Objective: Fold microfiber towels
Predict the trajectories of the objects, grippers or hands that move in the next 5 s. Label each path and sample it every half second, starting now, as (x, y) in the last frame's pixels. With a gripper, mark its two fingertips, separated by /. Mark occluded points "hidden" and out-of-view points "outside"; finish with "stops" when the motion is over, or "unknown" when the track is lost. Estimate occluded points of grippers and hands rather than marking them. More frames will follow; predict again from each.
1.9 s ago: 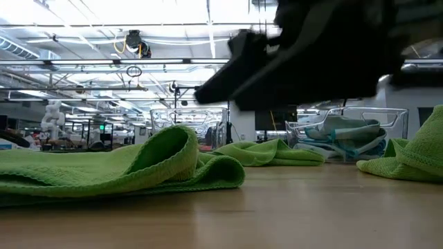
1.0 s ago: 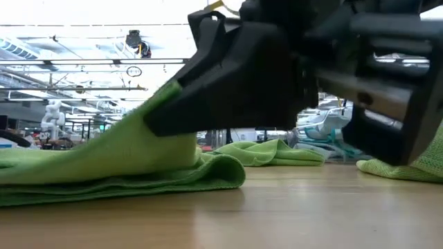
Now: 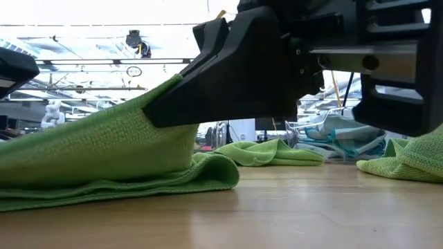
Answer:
green microfiber towel: (97, 156) (94, 133) (94, 125) (96, 121) (105, 130) (113, 136) (117, 132) (119, 136) (118, 142) (118, 149) (120, 160)
robot's left gripper: outside outside (17, 65)/(9, 61) outside (39, 56)/(38, 55) (86, 71)/(86, 71) (82, 49)/(82, 49) (80, 69)/(79, 69) (59, 108)/(58, 107) (50, 113)/(41, 107) (3, 44)/outside
robot's right gripper: (149, 116)/(149, 116) (162, 62)/(162, 62) (160, 49)/(160, 49) (160, 46)/(160, 46) (170, 51)/(170, 51) (175, 68)/(175, 69) (191, 68)/(191, 68) (216, 96)/(216, 96) (225, 91)/(225, 92) (228, 67)/(222, 86) (224, 61)/(221, 96)

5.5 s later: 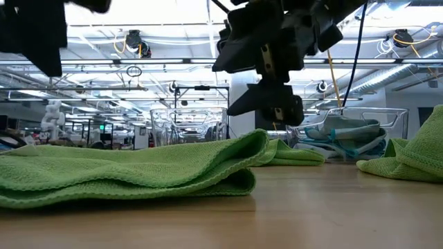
green microfiber towel: (123, 172) (123, 172) (124, 173) (124, 176) (124, 178) (123, 175) (119, 166) (107, 140) (137, 94) (157, 40) (141, 30)
robot's left gripper: (55, 76)/(58, 49) (71, 143)/(87, 127) (71, 166)/(81, 152) (58, 173)/(58, 156) (35, 180)/(32, 148) (19, 217)/(17, 216) (73, 160)/(73, 160) (89, 103)/(88, 103) (124, 44)/(124, 44) outside outside
robot's right gripper: (215, 71)/(229, 110) outside/(289, 55) outside/(299, 47) (250, 1)/(274, 58) (204, 16)/(227, 64) (205, 9)/(228, 60) outside/(212, 44) outside/(213, 17) outside/(209, 6) outside outside

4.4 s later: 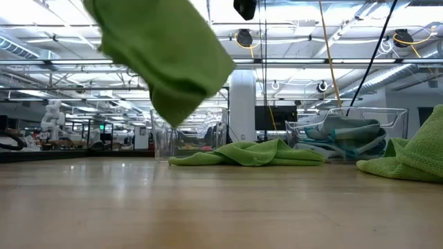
green microfiber towel: (161, 42) (144, 32) (128, 23) (142, 24) (154, 15) (186, 17) (232, 9) (270, 3) hidden hidden hidden

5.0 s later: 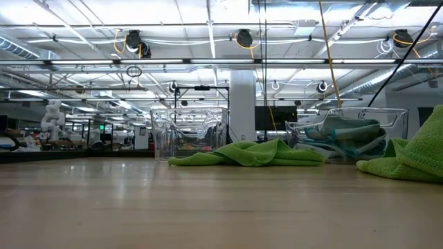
green microfiber towel: hidden hidden hidden hidden hidden hidden hidden hidden (215, 2) (208, 5) (196, 9)

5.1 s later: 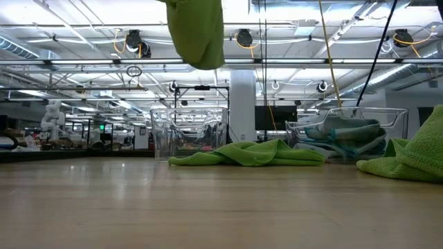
green microfiber towel: (194, 10) (178, 6) (161, 2) (162, 1) (144, 1) hidden hidden hidden hidden (80, 24) (107, 83)
robot's left gripper: outside outside outside outside outside outside outside outside outside outside (134, 8)/(134, 8)

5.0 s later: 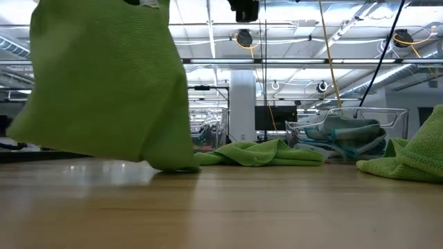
green microfiber towel: (107, 83) (104, 93) (116, 128) (132, 148) (141, 154) (138, 159) (138, 159) (138, 159) (138, 160) (137, 162) (136, 165)
robot's left gripper: (134, 8)/(134, 8) outside (143, 56)/(143, 55) (179, 124)/(179, 124) (195, 109)/(194, 87) (160, 56)/(159, 28) (131, 126)/(131, 123) (124, 117)/(124, 116) (148, 112)/(148, 111) (138, 174)/(138, 174) (142, 148)/(142, 147)
robot's right gripper: outside outside outside outside outside/(227, 1) outside/(256, 12) outside/(261, 26) outside/(272, 47) (198, 9)/(213, 55) (179, 121)/(184, 129) (215, 165)/(216, 166)

